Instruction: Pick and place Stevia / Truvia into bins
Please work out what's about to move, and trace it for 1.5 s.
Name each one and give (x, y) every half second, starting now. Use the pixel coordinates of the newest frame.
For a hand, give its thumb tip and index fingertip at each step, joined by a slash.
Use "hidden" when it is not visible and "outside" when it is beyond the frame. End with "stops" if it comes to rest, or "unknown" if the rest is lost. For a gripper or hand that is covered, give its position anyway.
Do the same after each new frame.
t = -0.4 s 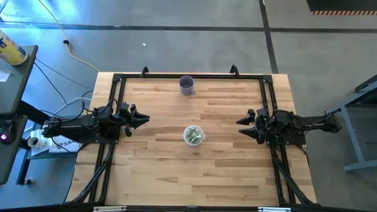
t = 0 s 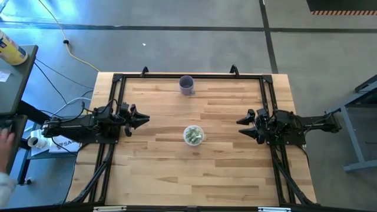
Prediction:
human hand: (0, 143)/(1, 132) (0, 133)/(6, 122) stops

